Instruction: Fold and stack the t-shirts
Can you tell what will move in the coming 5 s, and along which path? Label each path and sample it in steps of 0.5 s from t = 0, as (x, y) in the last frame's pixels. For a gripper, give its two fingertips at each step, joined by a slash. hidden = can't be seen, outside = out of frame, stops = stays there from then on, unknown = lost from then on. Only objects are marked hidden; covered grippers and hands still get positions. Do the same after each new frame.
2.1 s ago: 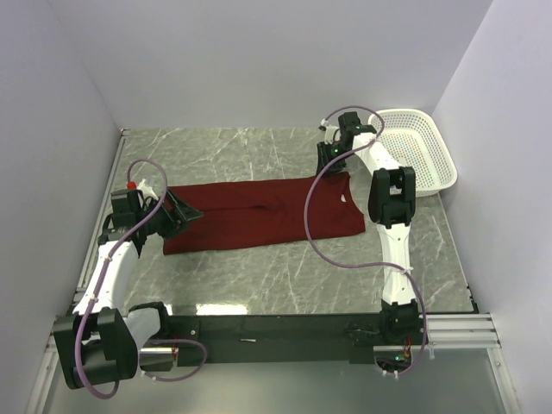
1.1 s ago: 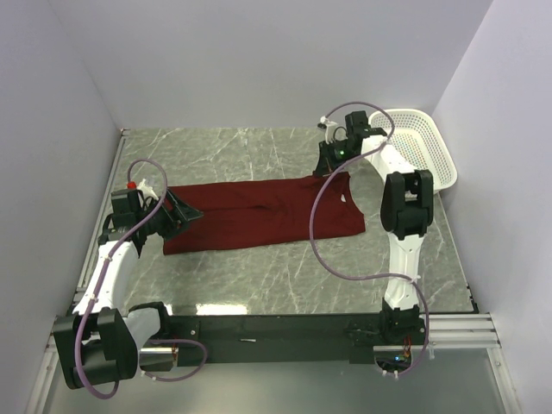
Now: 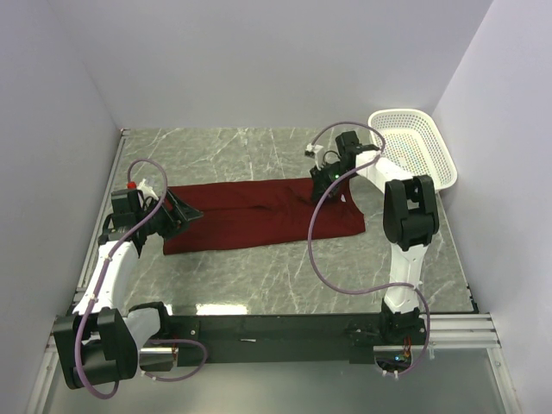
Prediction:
robot's left gripper: (188, 226)/(201, 214) (188, 226)/(201, 214) (188, 225)/(201, 214) (188, 225)/(201, 214) (203, 218)/(215, 209) (282, 184)/(286, 181) (307, 185)/(307, 184) (304, 193)/(304, 193) (303, 195)/(303, 195) (302, 193)/(305, 191) (258, 147)/(274, 146)
robot's right gripper: (311, 200)/(312, 200) (312, 212)/(315, 207) (310, 203)/(311, 202) (312, 210)/(314, 209) (315, 194)/(316, 193) (316, 194)/(318, 194) (317, 191)/(319, 192) (316, 197)/(318, 197) (319, 196)/(320, 197) (326, 196)/(327, 196) (336, 177)/(338, 176)

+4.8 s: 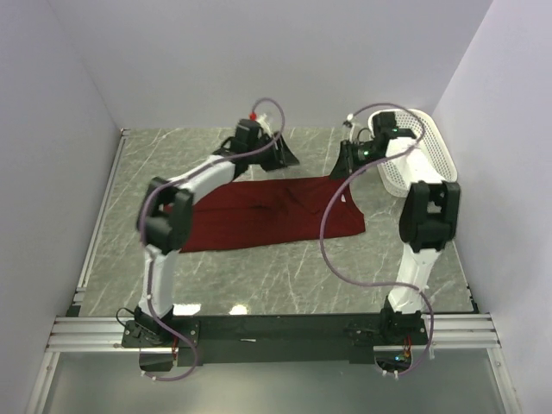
dark red t-shirt: (264, 213) (264, 213) (264, 213) (263, 213) (262, 212) (258, 211) (232, 199) (213, 195) stops
robot's left gripper: (288, 166)/(298, 162) (230, 169)/(243, 173) (249, 167)/(258, 173) (258, 179)/(266, 186) (263, 182)/(263, 182) (250, 180)/(250, 180) (218, 168)/(218, 168) (189, 163)/(201, 161) (138, 148)/(168, 139) (118, 198)/(148, 182) (105, 201)/(135, 183)
robot's right gripper: (330, 178)/(331, 178) (340, 205)/(342, 204) (344, 208)/(347, 206) (346, 207)/(349, 205) (347, 206)/(350, 205) (348, 206)/(351, 205) (349, 206)/(352, 205) (347, 208)/(350, 206) (279, 237)/(277, 226) (207, 238)/(202, 229) (196, 238)/(191, 229)

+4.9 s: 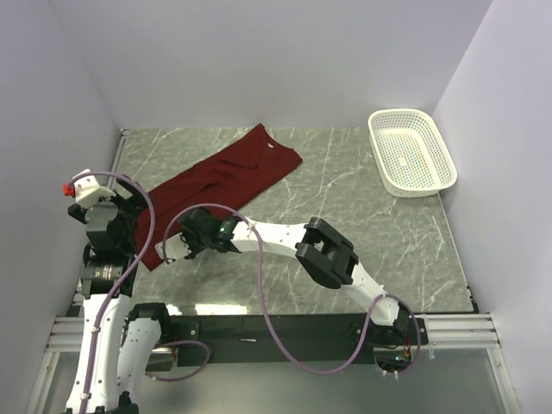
dark red t-shirt: (212, 195) (212, 195) (212, 195) (213, 196) (220, 206) (243, 222) (264, 229) (264, 229) (264, 229) (263, 229) (260, 224)
robot's left gripper: (105, 201)/(135, 183) (104, 201)/(134, 183) (104, 202)/(134, 183) (104, 201)/(134, 183) (105, 201)/(135, 183) (122, 197)/(152, 182) (171, 196)/(194, 187) (204, 181)/(218, 172) (218, 173)/(228, 167) (229, 166)/(231, 165) (232, 164)/(232, 164)
robot's right gripper: (196, 239)/(192, 230) (196, 240)/(192, 233) (194, 242)/(191, 237) (195, 241)/(195, 241) (225, 252)/(225, 252) (280, 255)/(280, 255) (312, 258)/(308, 248) (313, 212)/(320, 193) (326, 202)/(337, 191) (330, 200)/(341, 189) (331, 200)/(341, 190)

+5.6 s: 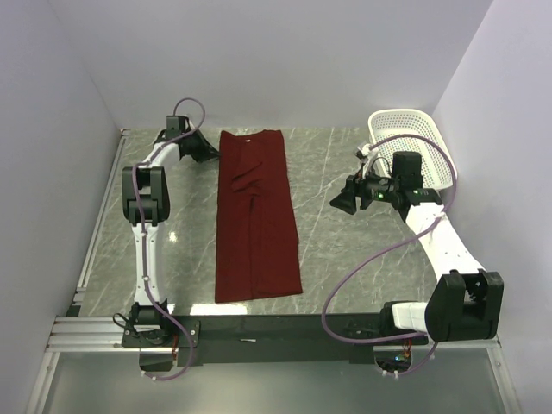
robot's left gripper: (220, 154)/(220, 154) (200, 152)/(213, 143) (183, 150)/(212, 166) (180, 208)/(208, 235) (188, 217)/(210, 245) (191, 223)/(209, 254) (218, 246)/(222, 268) (243, 262)/(240, 293) (252, 269)/(248, 299) (253, 283)/(247, 307) (251, 283)/(249, 297)
robot's right gripper: (331, 202)/(341, 192) (324, 215)/(332, 203) (300, 260)/(296, 238) (295, 306)/(285, 290) (292, 299)/(284, 285) (286, 286)/(284, 282) (293, 282)/(293, 282) (292, 276)/(292, 276) stops

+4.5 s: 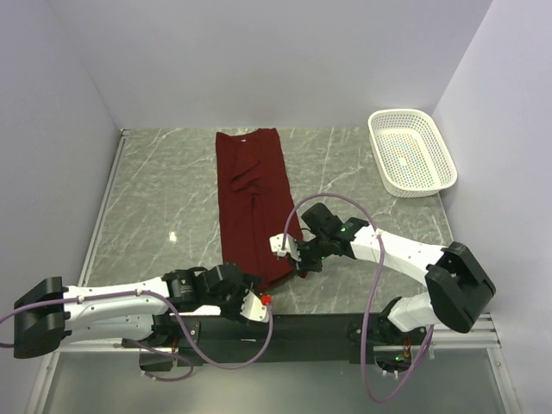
dark red t-shirt: (256, 213) (256, 213) (256, 213) (256, 213) (256, 212) (256, 207) (256, 196) (256, 188) (255, 184) stops
robot's left gripper: (253, 283)/(247, 307) (251, 283)/(249, 297) (252, 286)/(249, 304) (253, 294)/(253, 297) (252, 290)/(252, 290) (249, 274)/(249, 274) (242, 223)/(242, 223) (239, 195)/(239, 195) (241, 178)/(241, 178) (239, 170)/(239, 170) (239, 164)/(239, 164)
robot's right gripper: (294, 272)/(294, 272) (293, 271)/(293, 271) (293, 271)/(293, 271) (293, 272)/(293, 272) (293, 271)/(293, 271) (291, 263)/(291, 263) (288, 227)/(288, 227) (278, 200)/(278, 200) (279, 177)/(279, 177) (276, 168)/(276, 168) (277, 164)/(277, 164)

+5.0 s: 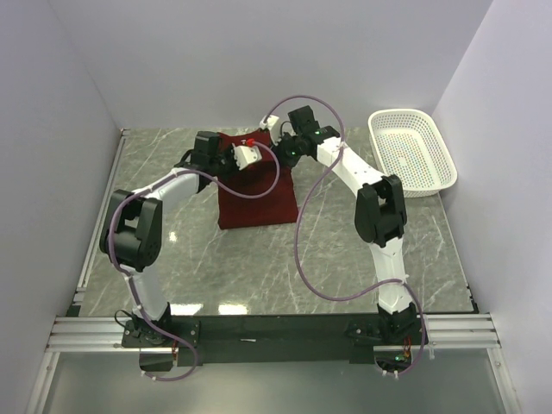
dark red t-shirt: (254, 180) (254, 179) (254, 179) (254, 179) (254, 179) (254, 179) (254, 179) (254, 179) (254, 181) (247, 196) (245, 198)
robot's left gripper: (239, 165)/(239, 165) (239, 161)/(239, 161) (240, 163)/(240, 163) (227, 141)/(239, 158) (214, 135)/(235, 146) (207, 188)/(227, 187) (214, 213)/(227, 208) (219, 224)/(228, 220) (223, 223)/(223, 223) (218, 249)/(228, 243) (216, 219)/(235, 233)
robot's right gripper: (277, 165)/(277, 165) (277, 164)/(277, 164) (277, 163)/(277, 163) (276, 158)/(286, 149) (278, 165)/(286, 158) (290, 198)/(294, 189) (295, 220)/(295, 206) (287, 216)/(288, 202) (288, 215)/(288, 201) (297, 239)/(293, 224) (297, 238)/(291, 221)

